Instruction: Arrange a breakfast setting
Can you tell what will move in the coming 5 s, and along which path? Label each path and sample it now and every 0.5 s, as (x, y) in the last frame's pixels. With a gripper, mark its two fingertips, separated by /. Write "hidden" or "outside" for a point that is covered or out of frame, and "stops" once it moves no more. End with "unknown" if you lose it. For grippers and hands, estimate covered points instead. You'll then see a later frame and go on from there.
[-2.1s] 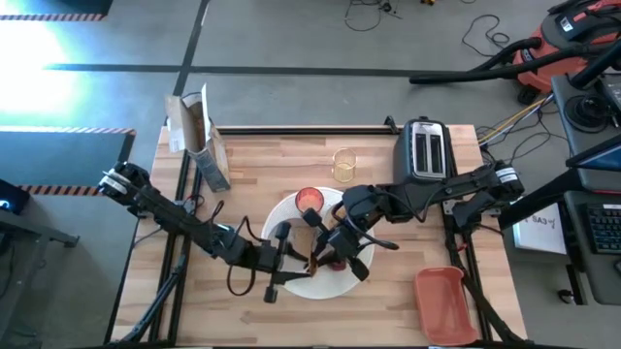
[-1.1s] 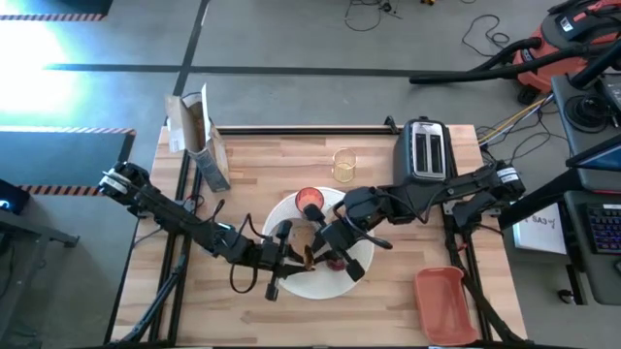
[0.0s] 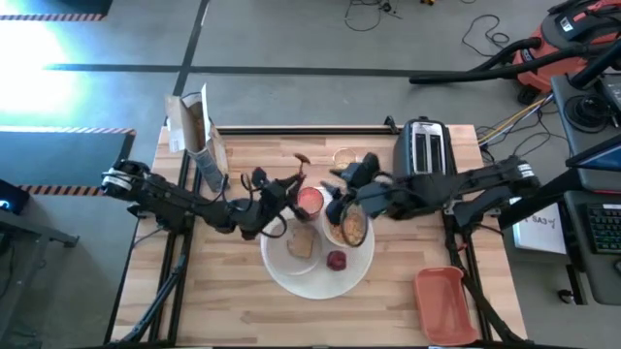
gold spoon: (301, 174) (301, 167) (295, 161) (289, 152) (297, 149) (308, 149) (309, 149) (311, 149) (320, 150) (351, 161) (379, 198)
robot's left gripper: (305, 175)/(305, 176) (304, 167)/(304, 168) (305, 168)/(306, 169) (292, 152)/(293, 153) (306, 153)/(307, 153) (306, 149)/(307, 150) (309, 150)/(310, 151) (310, 151)/(313, 152) (305, 151)/(319, 160) (288, 168)/(306, 180) (257, 171)/(276, 182)
robot's right gripper: (323, 181)/(331, 172) (301, 170)/(309, 161) (298, 169)/(305, 161) (293, 156)/(300, 150) (296, 150)/(303, 144) (301, 148)/(306, 144) (301, 145)/(305, 143) (302, 143)/(302, 143) (309, 139)/(309, 139) (339, 156)/(339, 156) (371, 197)/(371, 197)

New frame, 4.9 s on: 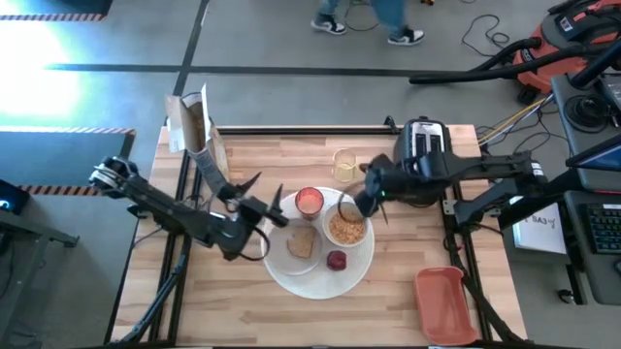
gold spoon: (376, 193) (390, 220) (388, 232) (388, 239) (386, 241) (380, 241) stops
robot's left gripper: (263, 172)/(282, 183) (242, 173)/(260, 184) stops
robot's right gripper: (370, 190)/(370, 190) (384, 217)/(384, 217) (380, 231)/(380, 231) (381, 243)/(381, 243) (380, 243)/(380, 243) (374, 247)/(374, 247) (369, 242)/(369, 242) (368, 241)/(368, 241) (367, 242)/(371, 242) (371, 238)/(375, 238) (378, 234)/(381, 233)

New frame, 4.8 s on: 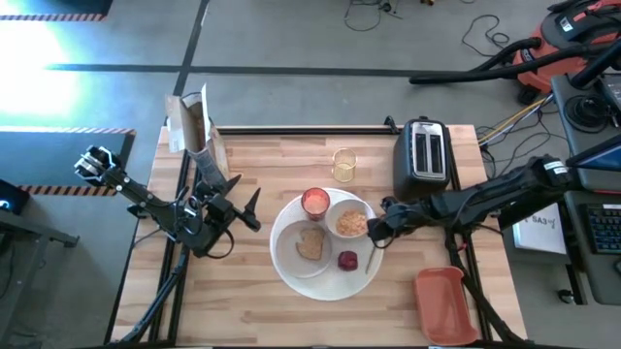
round white tray: (327, 244) (327, 244) (327, 244) (327, 244) (327, 244) (325, 244) (316, 243) (310, 244) stops
small pale plate: (304, 249) (304, 249) (304, 249) (304, 249) (306, 249) (305, 248) (293, 247) stops
bowl of cereal: (350, 220) (355, 225) (355, 225) (355, 225) (355, 225) (354, 225) (343, 227) (338, 226) stops
red drinking glass: (315, 204) (315, 204) (315, 204) (315, 204) (315, 204) (315, 203) (305, 202) (297, 204) stops
dark red fruit: (347, 261) (347, 261) (347, 261) (347, 261) (347, 261) (345, 262) (333, 262) (327, 262) stops
robot's left gripper: (242, 176)/(259, 188) (262, 193)/(274, 209) (261, 231)/(266, 240) (268, 250)/(270, 255) (275, 247)/(277, 251) (274, 244)/(276, 248) (261, 241)/(263, 245) (262, 240)/(264, 244) (268, 244)/(270, 249) stops
robot's right gripper: (367, 235)/(371, 234) (383, 231)/(387, 230) (370, 217)/(374, 215) (370, 213)/(374, 211) (371, 212)/(374, 209) (372, 211)/(376, 209) (372, 211)/(376, 209) (389, 216)/(393, 214) (392, 225)/(396, 223) (383, 235)/(387, 228) (376, 238)/(373, 230)

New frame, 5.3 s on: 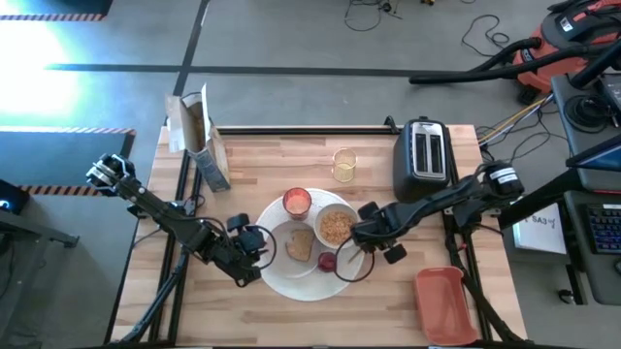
robot's left gripper: (267, 244)/(268, 249) (266, 242)/(267, 247) (265, 241)/(266, 246) (265, 240)/(267, 245) (266, 232)/(268, 237) (265, 223)/(268, 228) (265, 221)/(267, 225) (265, 220)/(267, 225) (264, 221)/(267, 225) (265, 219)/(267, 224) (253, 238)/(253, 243)
robot's right gripper: (377, 240)/(373, 233) (374, 241)/(372, 237) (374, 241)/(372, 238) (373, 240)/(373, 239) (368, 247)/(368, 246) (366, 239)/(366, 238) (364, 237)/(364, 237) (365, 238)/(364, 237) (353, 234)/(351, 234) (370, 243)/(368, 241) (373, 245)/(372, 243)

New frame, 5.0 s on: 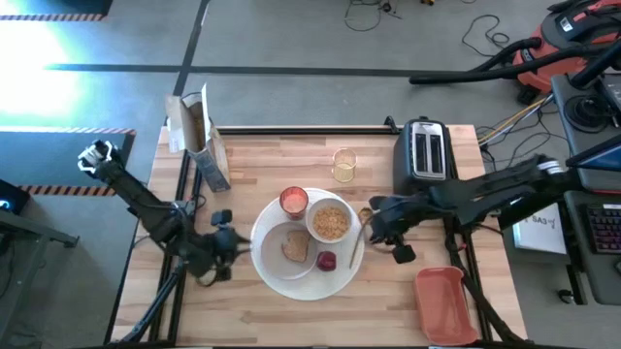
robot's left gripper: (252, 241)/(253, 247) (247, 266)/(246, 271) (246, 263)/(245, 268) (246, 255)/(245, 260) (246, 254)/(245, 259) (245, 255)/(245, 260) (249, 239)/(248, 244) (249, 208)/(249, 212) (241, 194)/(240, 197) (233, 182)/(232, 185) (233, 183)/(232, 185)
robot's right gripper: (372, 244)/(371, 243) (375, 240)/(375, 238) (374, 236)/(374, 235) (377, 233)/(376, 231) (377, 233)/(376, 231) (377, 233)/(377, 231) (379, 228)/(378, 227) (383, 221)/(383, 219) (388, 210)/(388, 208) (394, 198)/(394, 197) (394, 197)/(393, 196)

